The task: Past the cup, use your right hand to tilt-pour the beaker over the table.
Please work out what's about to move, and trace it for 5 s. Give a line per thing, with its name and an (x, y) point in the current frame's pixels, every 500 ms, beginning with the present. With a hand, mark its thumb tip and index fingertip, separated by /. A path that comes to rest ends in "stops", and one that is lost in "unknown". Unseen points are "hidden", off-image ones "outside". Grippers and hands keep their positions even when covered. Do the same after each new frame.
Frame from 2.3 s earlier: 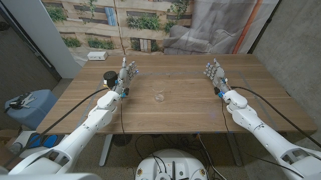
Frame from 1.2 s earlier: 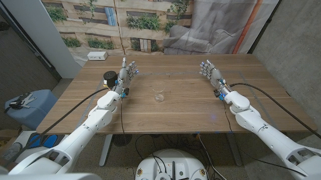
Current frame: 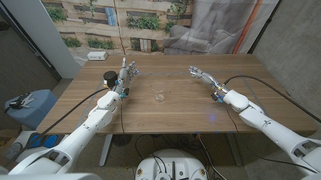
right robot hand: (191, 73)/(191, 66) (185, 78)/(186, 69) (180, 84)/(180, 71) (176, 89)/(175, 74) (172, 94)/(170, 78) (168, 96)/(166, 80) (165, 97)/(163, 81) (161, 98)/(159, 82) (161, 97)/(158, 81) (160, 97)/(156, 80) (158, 97)/(155, 81)

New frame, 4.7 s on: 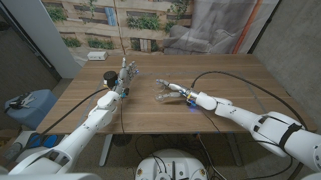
clear glass beaker: (159, 93) (159, 93) (159, 93) (159, 93) (159, 93) (159, 93) (159, 93) (160, 90) (162, 86) (165, 82) (167, 80)
right robot hand: (159, 97)/(156, 80) (157, 98)/(155, 82) (156, 98)/(154, 83) (156, 98)/(154, 85) (156, 98)/(154, 86) (156, 97)/(154, 87) (157, 96)/(156, 87) (158, 94)/(157, 84) (160, 90)/(159, 80) (163, 86)/(162, 77) (165, 84)/(164, 74)

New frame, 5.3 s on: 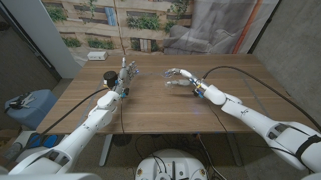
clear glass beaker: (169, 78) (170, 78) (171, 77) (172, 77) (173, 78) (175, 79) (176, 79) (177, 80) (180, 80) (182, 80) (184, 81)
right robot hand: (167, 83)/(166, 73) (169, 82)/(167, 72) (171, 81)/(169, 71) (173, 82)/(170, 72) (175, 82)/(171, 72) (177, 83)/(172, 74) (178, 84)/(172, 75) (180, 85)/(174, 76) (182, 85)/(175, 77) (183, 85)/(176, 77) (184, 85)/(178, 78)

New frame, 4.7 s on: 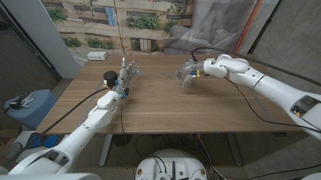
clear glass beaker: (183, 80) (184, 81) (185, 82) (183, 82) (180, 81) (178, 80) (177, 80) (176, 79) (174, 77) (173, 78) (172, 80)
right robot hand: (183, 85)/(177, 78) (184, 86)/(178, 78) (185, 86)/(179, 78) (183, 86)/(178, 78) (180, 84)/(176, 77) (178, 82)/(174, 75) (176, 81)/(174, 74) (175, 81)/(173, 74) (172, 80)/(171, 73) (170, 82)/(171, 74) (170, 84)/(170, 75)

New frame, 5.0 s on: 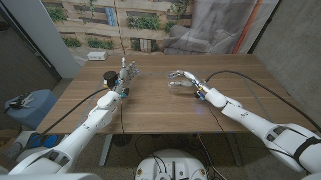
clear glass beaker: (172, 80) (170, 82) (169, 85) (168, 88) stops
right robot hand: (170, 84)/(170, 75) (168, 86)/(169, 78) (167, 89)/(167, 80) (166, 91)/(166, 82) (165, 92)/(166, 82) (165, 92)/(165, 82) (164, 92)/(165, 82) (164, 92)/(164, 82) (165, 93)/(165, 80) (166, 91)/(166, 78) (167, 89)/(166, 75)

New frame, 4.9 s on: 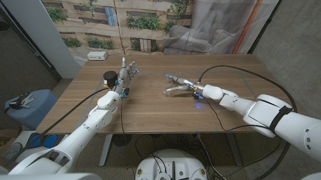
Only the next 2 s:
right robot hand: (167, 90)/(166, 75) (169, 87)/(166, 73) (172, 80)/(170, 67) (179, 70)/(179, 62) (184, 64)/(185, 60)

